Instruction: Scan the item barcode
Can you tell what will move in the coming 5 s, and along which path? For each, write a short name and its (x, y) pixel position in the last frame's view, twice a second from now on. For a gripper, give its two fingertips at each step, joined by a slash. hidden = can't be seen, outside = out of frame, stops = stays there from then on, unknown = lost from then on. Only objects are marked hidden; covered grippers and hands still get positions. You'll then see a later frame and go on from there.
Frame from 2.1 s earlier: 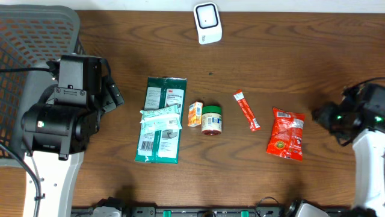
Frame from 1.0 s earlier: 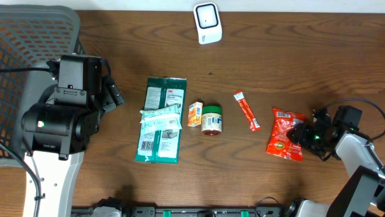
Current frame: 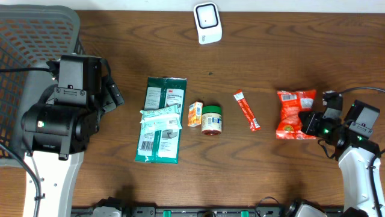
red snack bag: (296, 115) (274, 109) (274, 79) (267, 53) (248, 27) (231, 6) (226, 10) (223, 14) (219, 17) hidden hidden
robot's right gripper: (300, 113)/(300, 113) (270, 110)/(270, 110) (285, 78)/(286, 78) (271, 50)/(271, 49) (255, 18)/(255, 18) (232, 7)/(232, 7) (228, 3)/(228, 3) (211, 13)/(211, 13) (216, 17)/(216, 17) (220, 19)/(220, 18) (286, 17)/(286, 16)

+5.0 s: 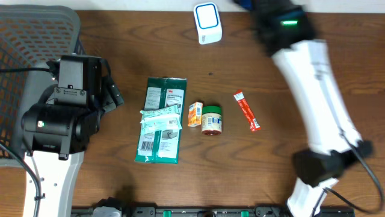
red snack bag: hidden (330, 71) (333, 99) (331, 102) stops
robot's right gripper: (286, 17)/(286, 16) (348, 67)/(348, 67) (334, 96)/(335, 96) (331, 97)/(359, 109) (344, 97)/(344, 97) (336, 109)/(344, 113) (316, 89)/(337, 104) (277, 87)/(286, 90) (226, 93)/(242, 88) (231, 108)/(249, 100) (255, 103)/(274, 102)

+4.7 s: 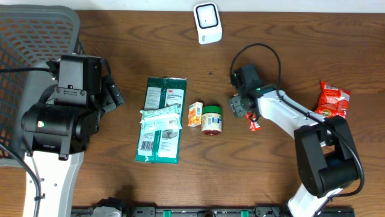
red stick sachet: (247, 111) (259, 115) (259, 115) (259, 115) hidden hidden (263, 124) stops
robot's right gripper: (236, 107)/(254, 100) (260, 105)/(281, 106) (267, 107)/(270, 107) (241, 131)/(241, 131) (239, 114)/(242, 114) (242, 106)/(256, 104) (259, 116)/(276, 112) (258, 126)/(264, 123) (253, 126)/(266, 120) (252, 120)/(271, 115) (261, 119)/(273, 116)

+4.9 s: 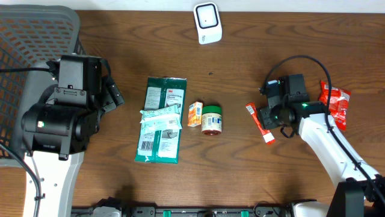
red stick sachet: (260, 123) (260, 123) (260, 123) (260, 123) (259, 122) (260, 119) (253, 122) hidden hidden hidden (241, 134)
robot's right gripper: (258, 117)/(272, 113) (264, 123)/(274, 121) (262, 129)/(269, 128) (261, 131)/(266, 130) (262, 129)/(263, 129) (264, 123)/(264, 123) (259, 124)/(259, 124) (255, 131)/(255, 131) (254, 129)/(254, 129) (247, 137)/(247, 137) (236, 143)/(244, 138)

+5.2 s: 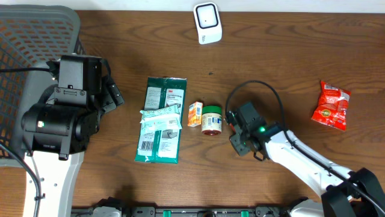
red stick sachet: (241, 134) (241, 132) (239, 133) (241, 135) (243, 117) (243, 67) (219, 29) (210, 18) (209, 22) (212, 23) (234, 25)
robot's right gripper: (235, 142)/(245, 136) (237, 134)/(248, 127) (236, 140)/(245, 134) (240, 137)/(240, 137) (242, 120)/(242, 120) (245, 72)/(245, 72) (219, 33)/(219, 33) (211, 14)/(211, 14) (210, 29)/(210, 29) (216, 28)/(216, 28) (225, 22)/(225, 22)

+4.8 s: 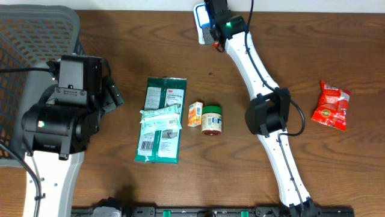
red snack bag: (332, 105) (332, 105) (332, 105) (338, 111) (350, 116) (362, 119) stops
red stick sachet: (214, 25) (264, 24) (300, 51) (324, 95) (336, 115) (338, 118) stops
robot's right gripper: (217, 31)/(217, 31) (270, 20)/(270, 20) (300, 65)/(300, 65) (321, 110)/(321, 110) (329, 119)/(343, 126) (330, 108)/(354, 119) (280, 86)/(297, 96) (231, 90)/(250, 93) (200, 98)/(223, 95) (182, 97)/(204, 90) (189, 102)/(203, 98)

